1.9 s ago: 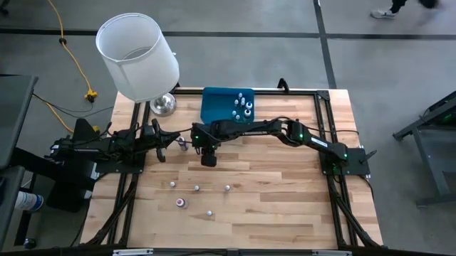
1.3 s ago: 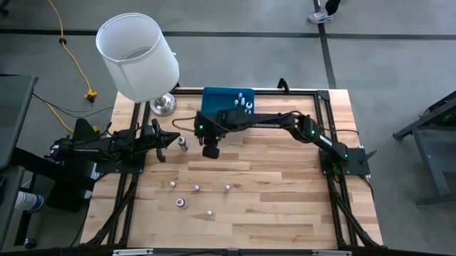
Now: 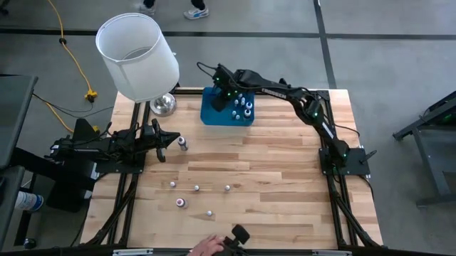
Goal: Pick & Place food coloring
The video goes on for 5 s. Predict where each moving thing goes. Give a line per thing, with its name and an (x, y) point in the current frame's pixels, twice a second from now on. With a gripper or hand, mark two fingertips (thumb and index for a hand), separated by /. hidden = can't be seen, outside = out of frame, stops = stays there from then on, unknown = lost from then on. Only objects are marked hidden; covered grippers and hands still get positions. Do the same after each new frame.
human hand: (223, 248)/(224, 239) (220, 244)/(219, 234) (219, 245)/(220, 235) (217, 246)/(219, 237) (217, 247)/(219, 238) (219, 247)/(220, 238) (223, 248)/(224, 239) (226, 254)/(220, 247) outside outside outside
robot's right gripper: (221, 99)/(223, 97) (224, 107)/(226, 105) (226, 110)/(228, 108) (225, 113)/(227, 111) (225, 113)/(227, 111) (224, 115)/(228, 110) (225, 113)/(230, 108) (224, 111)/(228, 106) (224, 119)/(226, 112) (235, 149)/(234, 141) (228, 163)/(227, 155)

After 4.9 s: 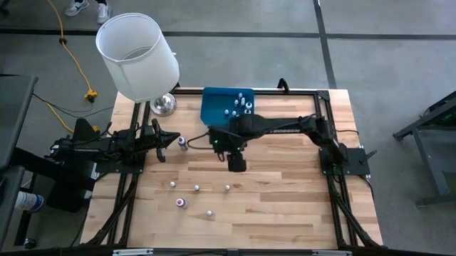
robot's right gripper: (231, 159)/(231, 151) (210, 168)/(209, 160) (205, 185)/(201, 178) (199, 194)/(196, 187) (198, 193)/(195, 186) (197, 193)/(195, 187) (197, 191)/(196, 189) (193, 189)/(193, 187) (193, 168)/(193, 165) (206, 143)/(206, 140) (218, 116)/(220, 114)

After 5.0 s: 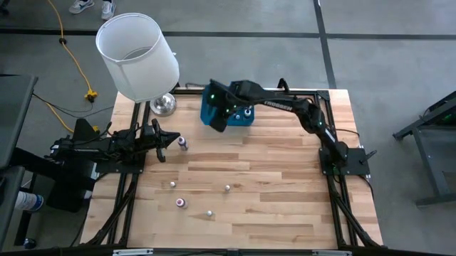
human hand: outside (221, 252)/(216, 242) (220, 240)/(218, 228) (220, 241)/(218, 229) (220, 241)/(219, 229) (221, 241)/(219, 229) (223, 241)/(221, 228) (227, 241)/(224, 228) outside outside outside
robot's right gripper: (218, 116)/(220, 114) (223, 100)/(225, 99) (223, 98)/(225, 97) (225, 97)/(227, 96) (225, 103)/(227, 102) (226, 104)/(228, 103) (224, 105)/(229, 102) (222, 93)/(228, 90) (231, 101)/(234, 95) (255, 127)/(255, 119) (268, 155)/(267, 147)

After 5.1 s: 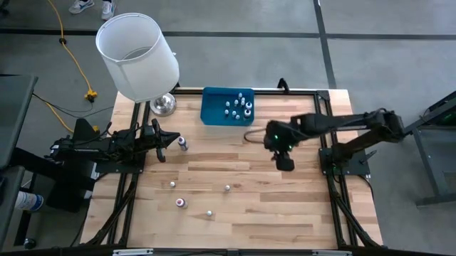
robot's right gripper: (271, 160)/(270, 153) (272, 178)/(270, 171) (266, 184)/(263, 177) (254, 186)/(252, 179) (242, 189)/(239, 182) (235, 189)/(232, 182) (231, 191)/(228, 184) stops

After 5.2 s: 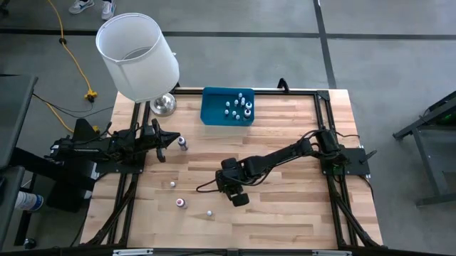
robot's right gripper: (228, 190)/(226, 185) (227, 189)/(227, 186) (224, 190)/(223, 187) (221, 181)/(220, 179) (219, 157)/(218, 154) (220, 125)/(220, 123) (219, 98)/(219, 96) (225, 91)/(226, 89) (232, 96)/(234, 94) stops

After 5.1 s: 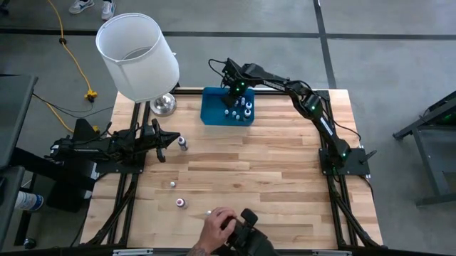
human hand: (234, 220)/(236, 215) (235, 220)/(237, 215) (240, 230)/(241, 221) (238, 248)/(246, 239) outside outside outside outside outside outside outside
robot's right gripper: (231, 98)/(233, 96) (231, 98)/(233, 96) (229, 94)/(231, 92) (223, 94)/(224, 89) (213, 119)/(211, 108) (210, 156)/(204, 144) (215, 187)/(210, 175) (217, 208)/(212, 197) (214, 221)/(208, 211) (211, 218)/(206, 208) (211, 218)/(207, 209)

